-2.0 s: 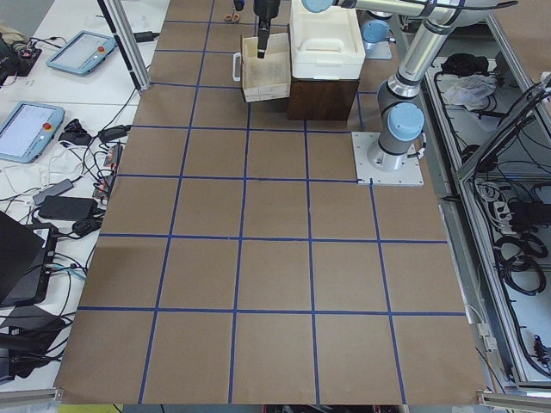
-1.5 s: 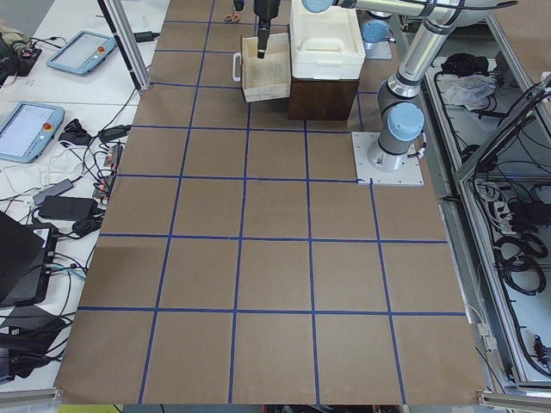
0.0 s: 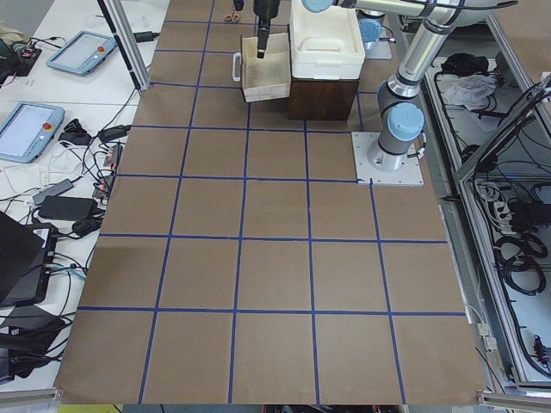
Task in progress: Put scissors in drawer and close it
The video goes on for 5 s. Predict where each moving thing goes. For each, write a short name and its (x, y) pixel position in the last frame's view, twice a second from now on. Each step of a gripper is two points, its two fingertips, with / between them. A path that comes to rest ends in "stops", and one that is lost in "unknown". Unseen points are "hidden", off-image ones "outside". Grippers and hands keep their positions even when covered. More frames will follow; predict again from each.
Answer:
robot's right gripper: outside outside outside outside (244, 2)/(228, 2) (241, 7)/(225, 8) (241, 11)/(225, 11) (240, 12)/(226, 12) (236, 13)/(230, 13) (236, 8)/(230, 8) outside

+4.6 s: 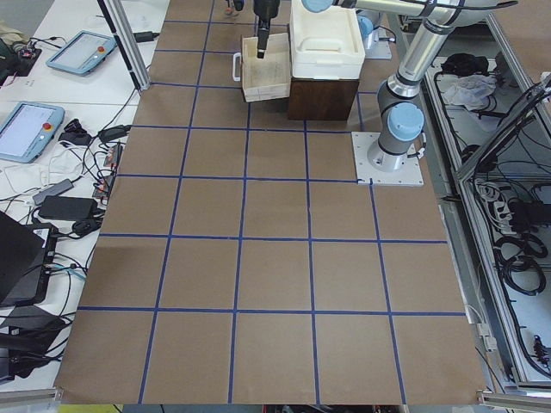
orange-handled scissors: (232, 8) (235, 8) (239, 9) (244, 16) (255, 40) (264, 58) (267, 67) (267, 70) stops
robot's left gripper: (260, 59)/(262, 42) (260, 59)/(262, 42) (260, 59)/(262, 43) (260, 59)/(262, 43) (261, 59)/(262, 43) (261, 59)/(262, 43) (261, 59)/(262, 43) (260, 59)/(261, 42) (259, 67)/(261, 51) (249, 65)/(251, 49) (241, 58)/(241, 43)
robot's right gripper: (235, 5)/(230, 5) outside outside (250, 19)/(242, 19) (263, 41)/(255, 41) (270, 55)/(262, 56) (274, 61)/(266, 62) (276, 50)/(255, 49) (257, 18)/(240, 8) outside outside

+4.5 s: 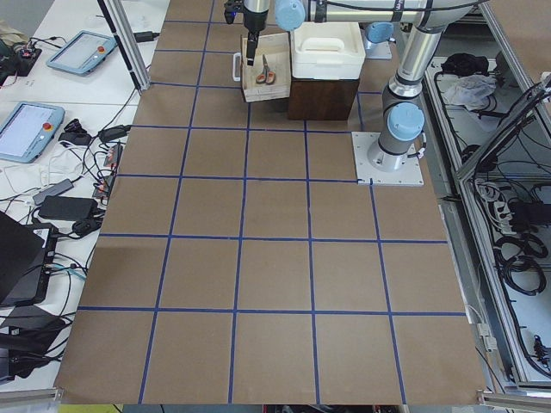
wooden drawer with white handle: (265, 67) (265, 67) (265, 67) (265, 67) (265, 67) (265, 67) (265, 67) (266, 67) (269, 66) (272, 66) (280, 65)
robot's left gripper: (249, 65)/(251, 49) (241, 58)/(241, 42) (228, 62)/(227, 47) (223, 72)/(223, 58) (223, 82)/(223, 69) (224, 87)/(223, 74) (227, 89)/(227, 77) (232, 90)/(231, 78) (235, 89)/(235, 76) (238, 83)/(238, 71) (245, 79)/(245, 67)

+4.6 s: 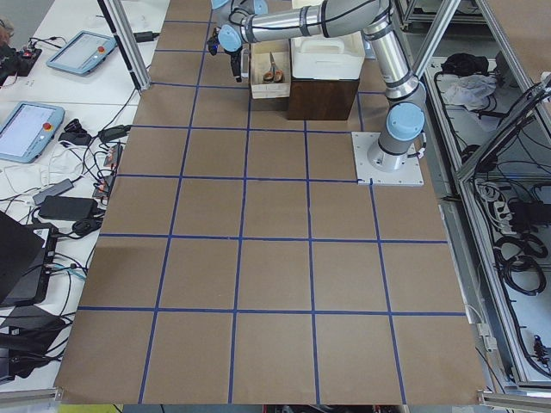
wooden drawer with white handle: (273, 65) (284, 65) (294, 64) (303, 64) (308, 63) stops
robot's left gripper: (240, 82)/(240, 70) (247, 78)/(248, 66) (260, 78)/(260, 67) (272, 77)/(272, 66) (278, 75)/(279, 64) (273, 71)/(274, 60) (262, 60)/(262, 47) (265, 43)/(265, 30) (258, 53)/(257, 38) (256, 54)/(254, 38) (260, 48)/(259, 32)

